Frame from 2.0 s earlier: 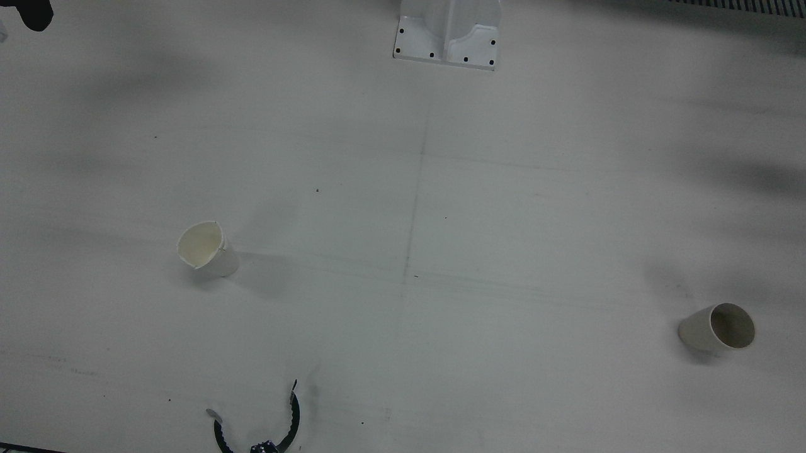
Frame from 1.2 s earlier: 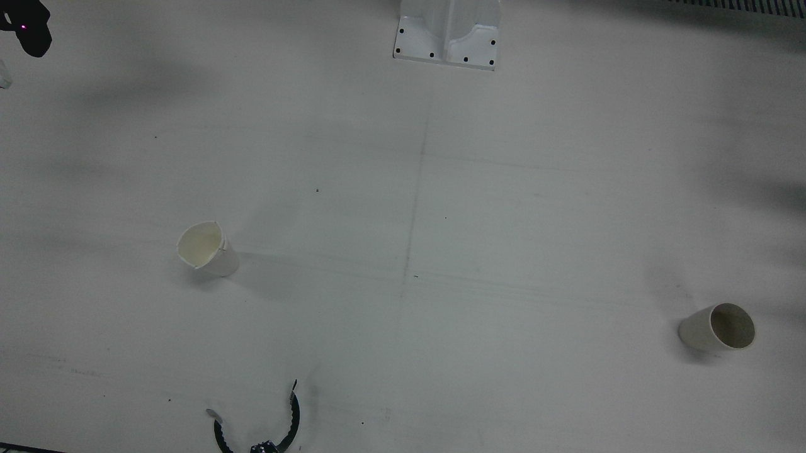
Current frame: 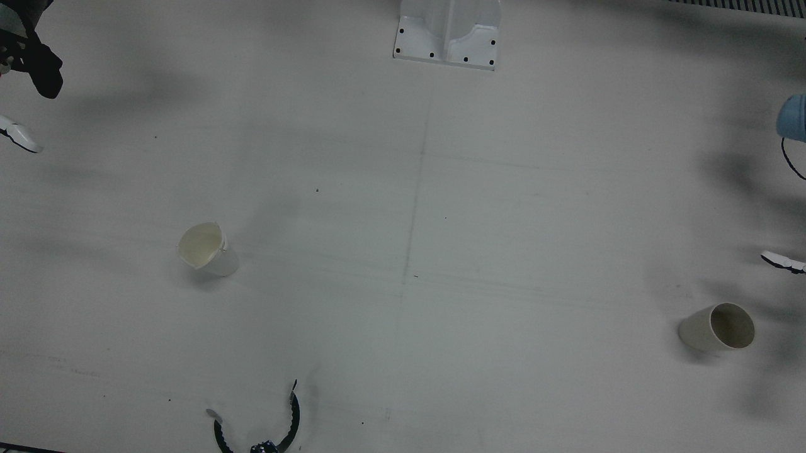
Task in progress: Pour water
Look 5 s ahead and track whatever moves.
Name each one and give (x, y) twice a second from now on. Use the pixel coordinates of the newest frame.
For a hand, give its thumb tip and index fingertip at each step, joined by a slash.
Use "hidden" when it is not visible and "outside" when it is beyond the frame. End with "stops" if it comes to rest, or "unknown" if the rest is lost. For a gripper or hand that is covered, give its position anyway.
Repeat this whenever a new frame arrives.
beige cup: (717, 328) (717, 328) (717, 328) (717, 328) (717, 328) (712, 325) (707, 320) (711, 318) (720, 315) (752, 312) (742, 298)
left robot hand: (40, 151)/(0, 239) (51, 157)/(0, 248) (57, 160)/(0, 250) (61, 162)/(0, 252) (65, 164)/(0, 254) (67, 165)/(0, 254) (68, 165)/(0, 254) (69, 166)/(0, 256) (69, 167)/(0, 257) (69, 167)/(0, 257) (90, 184)/(3, 271)
right robot hand: (761, 254)/(805, 380) (750, 267)/(798, 393) (735, 274)/(776, 393) (719, 279)/(752, 390) (703, 284)/(728, 387) (690, 282)/(703, 372) (677, 279)/(678, 352) (674, 286)/(686, 343) (676, 293)/(697, 334) (705, 303)/(723, 332) (695, 291)/(710, 316)

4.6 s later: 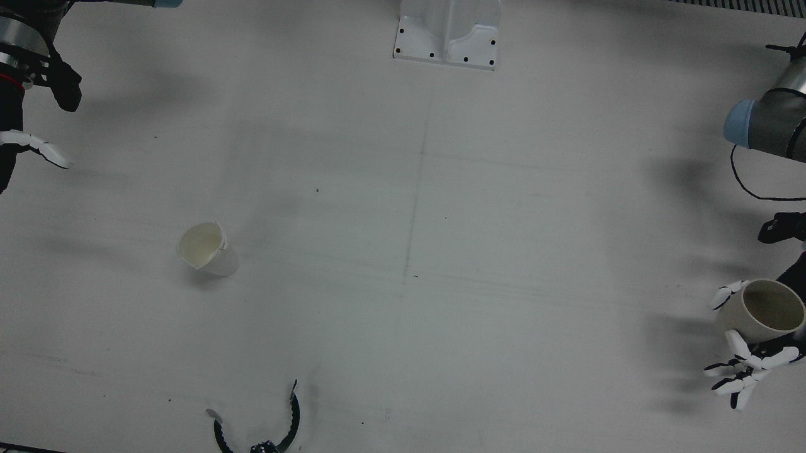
beige cup: (761, 311) (735, 293) (712, 277) (713, 279) stops
left robot hand: (69, 167)/(0, 257) (98, 190)/(4, 276) (127, 210)/(14, 293) (168, 214)/(76, 293) (208, 217)/(138, 292) (218, 217)/(160, 290) (217, 215)/(168, 287) (216, 214)/(173, 285) (214, 219)/(155, 295) (214, 223)/(144, 304) (228, 226)/(160, 310)
right robot hand: (713, 306)/(730, 331) (688, 286)/(703, 310) (666, 268)/(678, 291) (668, 269)/(679, 292) (670, 270)/(681, 293) stops

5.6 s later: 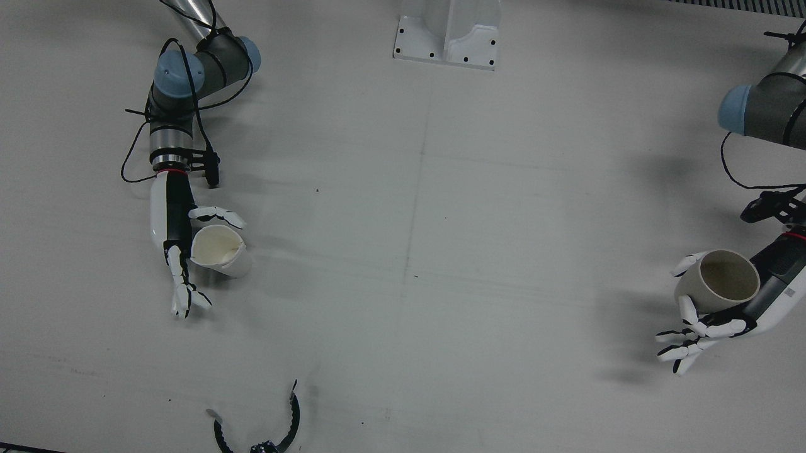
white paper cup: (220, 250) (219, 245) (219, 239) (214, 233) (184, 225) (174, 207) (223, 160) (286, 117) (283, 112) (240, 131) (197, 149)
beige cup: (718, 283) (717, 283) (717, 282) (698, 276) (574, 240) (460, 204) (381, 172) (378, 167) (425, 193) (501, 238) (577, 283)
left robot hand: (243, 226)/(184, 310) (244, 230)/(197, 303) (245, 233)/(209, 297) (242, 235)/(216, 291) (218, 229)/(188, 287) (212, 215)/(178, 273) (261, 173)/(227, 229) (308, 113)/(315, 179) (303, 108)/(315, 175) (269, 134)/(262, 197) (235, 161)/(209, 219)
right robot hand: (674, 274)/(684, 297) (673, 274)/(683, 297) (673, 273)/(683, 296) (659, 267)/(664, 290) (567, 230)/(541, 249) (477, 192)/(429, 210) (399, 156)/(354, 177) (396, 154)/(350, 170) (432, 181)/(396, 198) (490, 225)/(470, 246) (549, 269)/(544, 294)

